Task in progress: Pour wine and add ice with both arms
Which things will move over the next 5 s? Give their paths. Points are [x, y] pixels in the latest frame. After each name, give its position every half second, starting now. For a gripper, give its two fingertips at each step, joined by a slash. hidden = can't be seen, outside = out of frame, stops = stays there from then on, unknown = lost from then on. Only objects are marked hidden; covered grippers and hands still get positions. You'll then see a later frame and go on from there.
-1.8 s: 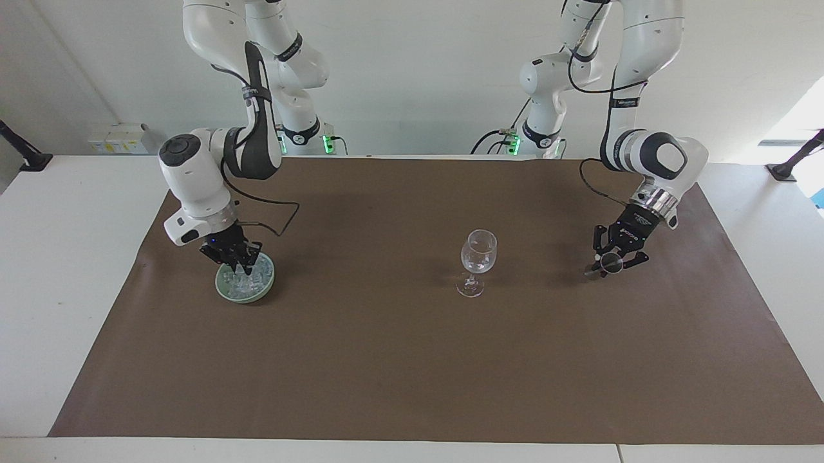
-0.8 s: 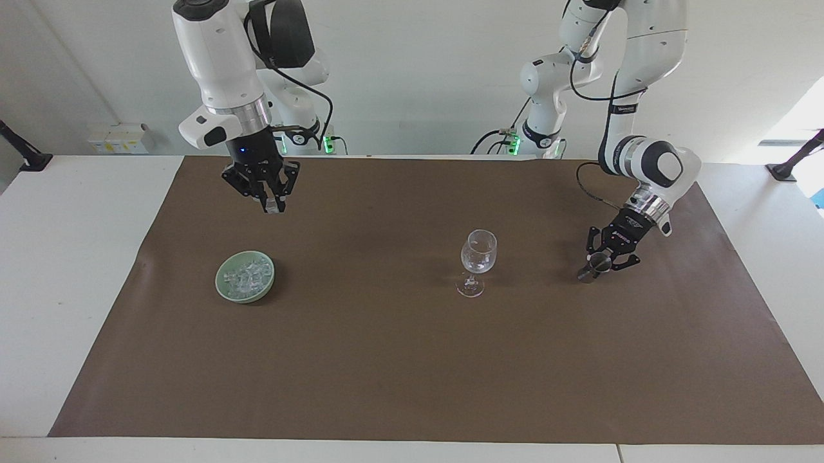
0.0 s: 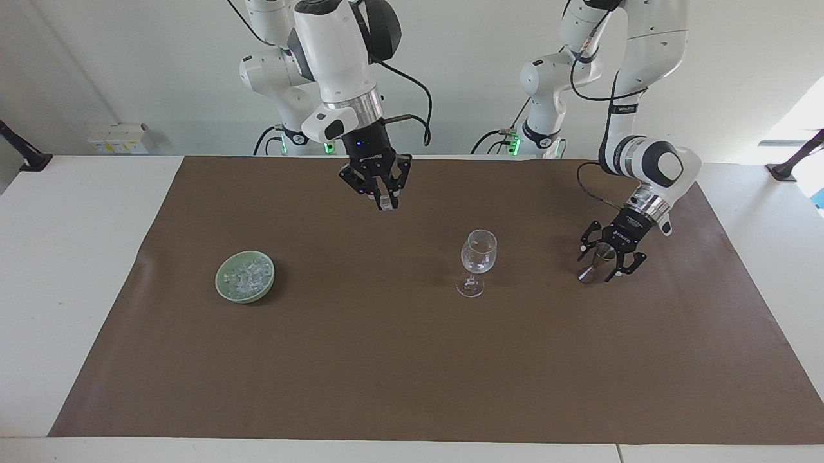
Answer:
clear ice cube: [386, 203] [451, 201] [473, 210] [486, 222] [483, 227] [480, 238] [479, 262] stops
robot's left gripper: [606, 282]/[581, 265] [615, 280]/[585, 256] [631, 277]/[603, 252] [655, 275]/[625, 250] [687, 265]/[658, 241] [699, 245]/[681, 220] [667, 223]/[684, 208] [634, 189]/[673, 184] [626, 166]/[669, 164] [627, 176]/[670, 173] [626, 176]/[668, 174]
robot's right gripper: [380, 207]/[392, 206] [446, 204]/[457, 202] [471, 213]/[482, 212] [484, 226]/[494, 225] [477, 234]/[488, 233] [476, 234]/[487, 233] [464, 234]/[496, 231] [456, 229]/[496, 223] [415, 198]/[456, 196] [340, 178]/[382, 182] [296, 183]/[339, 189]

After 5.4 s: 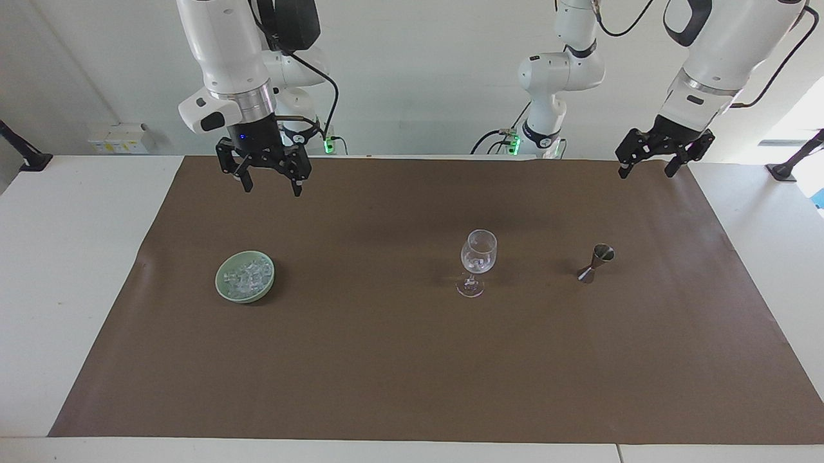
robot's right gripper: [253, 189]/[299, 193] [234, 175]/[280, 178] [218, 168]/[264, 170] [215, 174]/[261, 176] stops

